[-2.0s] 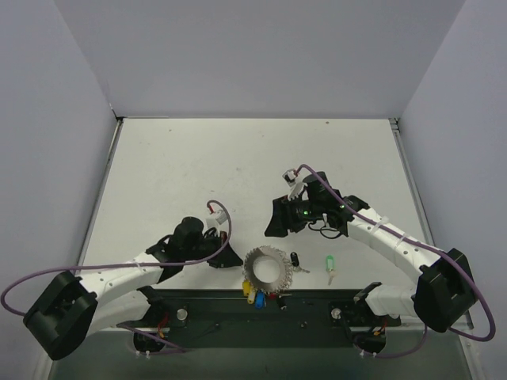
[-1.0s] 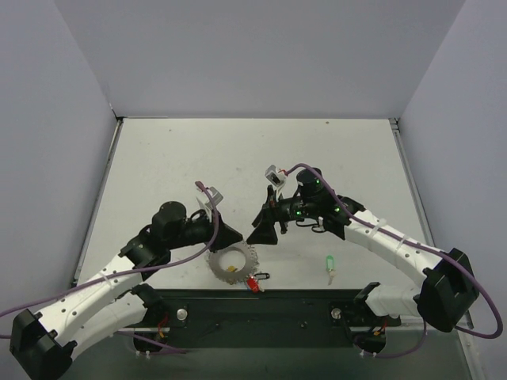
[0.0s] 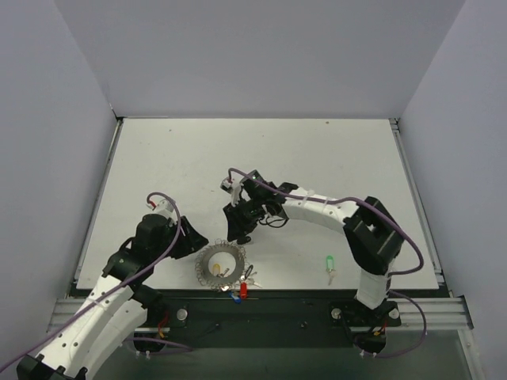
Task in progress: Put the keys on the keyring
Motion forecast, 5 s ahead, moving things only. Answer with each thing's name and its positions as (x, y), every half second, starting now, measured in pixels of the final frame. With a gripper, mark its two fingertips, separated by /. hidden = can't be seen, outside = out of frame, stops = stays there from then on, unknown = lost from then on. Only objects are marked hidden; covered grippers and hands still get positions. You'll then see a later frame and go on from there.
metal keyring disc with tagged keys: (221, 265) (224, 262) (235, 246) (240, 243) stops
robot's left gripper: (196, 244)/(207, 240) (185, 239)/(198, 233) (195, 236)/(207, 231) (205, 249)/(214, 245) (206, 253)/(213, 249) (212, 247)/(219, 244) (207, 241)/(215, 238) (216, 253)/(223, 251) stops
robot's right gripper: (228, 240)/(230, 238) (222, 252)/(222, 252) (242, 235)/(242, 235) (249, 235)/(249, 235) (239, 226)/(239, 226) (237, 225)/(237, 225) (237, 225)/(238, 225) (238, 228)/(239, 227) stops

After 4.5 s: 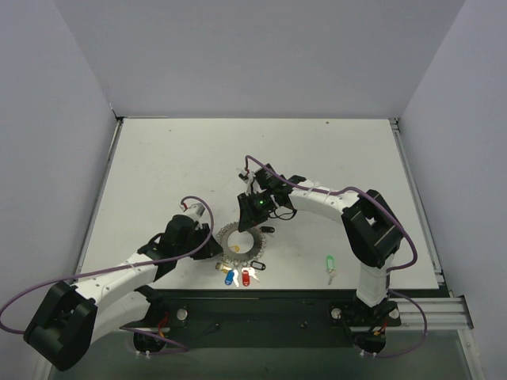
metal keyring disc with tagged keys: (240, 243) (240, 243) (240, 243) (240, 233) (241, 221) (242, 223) (239, 210) (238, 208) (235, 215) (238, 216) (240, 208)
robot's left gripper: (217, 249)/(222, 249) (218, 250)/(222, 249) (218, 249)/(220, 249) (219, 248)/(219, 248) (226, 206)/(226, 206) (237, 207)/(237, 207) (237, 197)/(237, 197) (236, 195)/(236, 195) (237, 200)/(237, 200) (242, 205)/(242, 205) (244, 203)/(244, 203)
robot's right gripper: (240, 230)/(241, 230) (240, 230)/(241, 230) (240, 231)/(241, 231) (240, 230)/(241, 229) (236, 216)/(243, 205) (246, 212)/(248, 191) (248, 218)/(250, 194) (242, 219)/(246, 197) (236, 219)/(239, 199) (238, 215)/(239, 204) (244, 206)/(244, 206)

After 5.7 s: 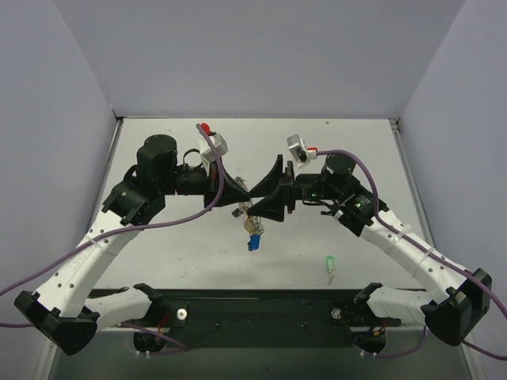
robot's left gripper: (250, 196)/(250, 196) (251, 190)/(251, 190) (250, 182)/(252, 188) (241, 171)/(249, 186) (241, 173)/(247, 183) (247, 177)/(251, 184) (252, 183)/(256, 191) (241, 176)/(247, 186) (236, 180)/(241, 185) (239, 180)/(243, 185) (241, 178)/(245, 182)
robot's right gripper: (248, 211)/(248, 197) (249, 212)/(251, 199) (248, 201)/(249, 200) (250, 200)/(251, 198) (249, 200)/(250, 199) (249, 201)/(250, 200) (250, 203)/(251, 202) (250, 202)/(251, 201) (251, 197)/(252, 196) stops

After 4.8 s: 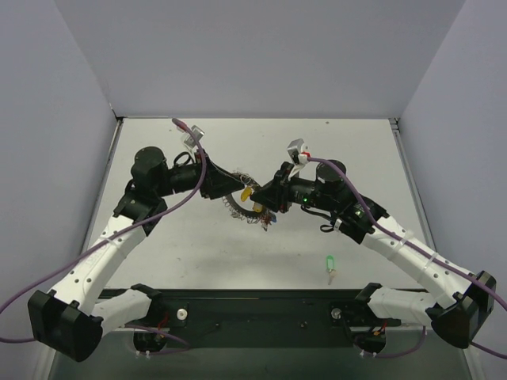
metal keyring disc with tagged keys: (246, 198) (246, 199) (246, 199) (247, 199) (248, 199) (248, 201) (250, 206) (253, 215) stops
robot's left gripper: (240, 179)/(244, 184) (244, 173)/(246, 178) (243, 172)/(245, 175) (245, 173)/(247, 175) (247, 174)/(249, 175) (249, 175)/(249, 175) (247, 175)/(247, 175) (252, 190)/(252, 190) (255, 199)/(255, 199) (256, 198)/(256, 198) (253, 178)/(256, 199)
robot's right gripper: (251, 196)/(252, 195) (251, 196)/(252, 195) (251, 196)/(252, 195) (252, 197)/(253, 195) (252, 197)/(253, 195) (254, 199)/(255, 197) (257, 209)/(266, 188) (254, 207)/(258, 193) (257, 205)/(258, 195) (254, 202)/(254, 202) (254, 199)/(254, 199)

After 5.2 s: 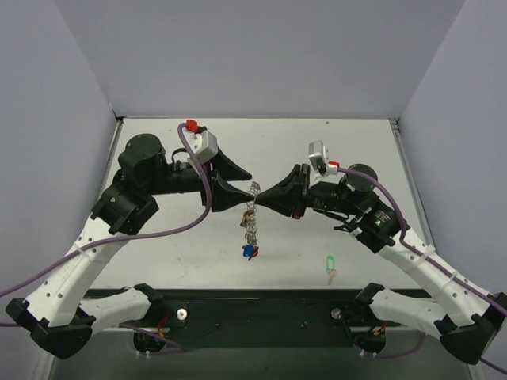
metal keyring disc with tagged keys: (252, 215) (258, 206) (265, 198) (264, 198) (263, 196) (265, 192) (266, 187) (267, 180) (262, 197) (244, 207) (234, 211)
robot's left gripper: (251, 175)/(254, 196) (246, 168)/(247, 178) (258, 175)/(256, 188) (263, 174)/(261, 188) (265, 175)/(265, 179) (266, 172)/(266, 177) (268, 170)/(268, 173) (268, 166)/(268, 166) (260, 178)/(260, 178) (240, 194)/(240, 194) (232, 198)/(232, 198)
robot's right gripper: (256, 198)/(256, 198) (270, 188)/(270, 188) (268, 180)/(268, 180) (268, 181)/(268, 181) (268, 180)/(268, 180) (269, 177)/(269, 177) (270, 175)/(270, 175) (270, 172)/(271, 170) (271, 197)/(284, 175) (302, 227)/(326, 232) (315, 273)/(336, 276)

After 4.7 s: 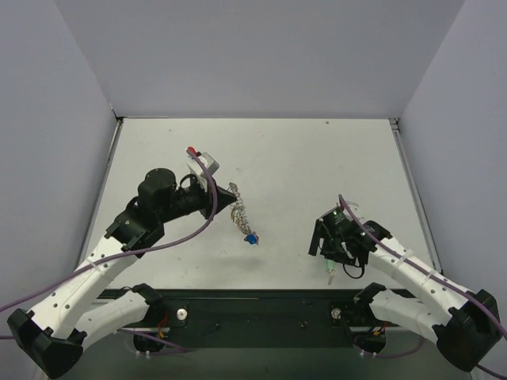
metal keyring disc with tagged keys: (239, 209) (231, 213) (231, 213) (233, 214) (234, 216) (234, 216) (233, 216) (234, 216) (234, 216) (232, 217) (239, 222)
key with green tag: (330, 268) (330, 268) (328, 268) (304, 242) (301, 239) (301, 239) (301, 239) (301, 238) (300, 232) (284, 215) (260, 209)
robot's left gripper: (235, 196)/(235, 196) (232, 199)/(232, 199) (232, 199)/(232, 199) (232, 200)/(232, 200) (233, 201)/(233, 201) (233, 201)/(233, 201) (232, 201)/(232, 201) (233, 201)/(233, 201) (232, 201)/(232, 201) (232, 203)/(232, 203) (239, 209)/(239, 209)
robot's right gripper: (312, 254)/(333, 259) (320, 276)/(336, 278) (324, 272)/(328, 273) (303, 246)/(305, 246) (295, 234)/(306, 235) (293, 227)/(303, 228) (292, 229)/(301, 230) (295, 233)/(299, 233) (294, 227)/(294, 227) (279, 207)/(279, 207) (252, 204)/(252, 204)

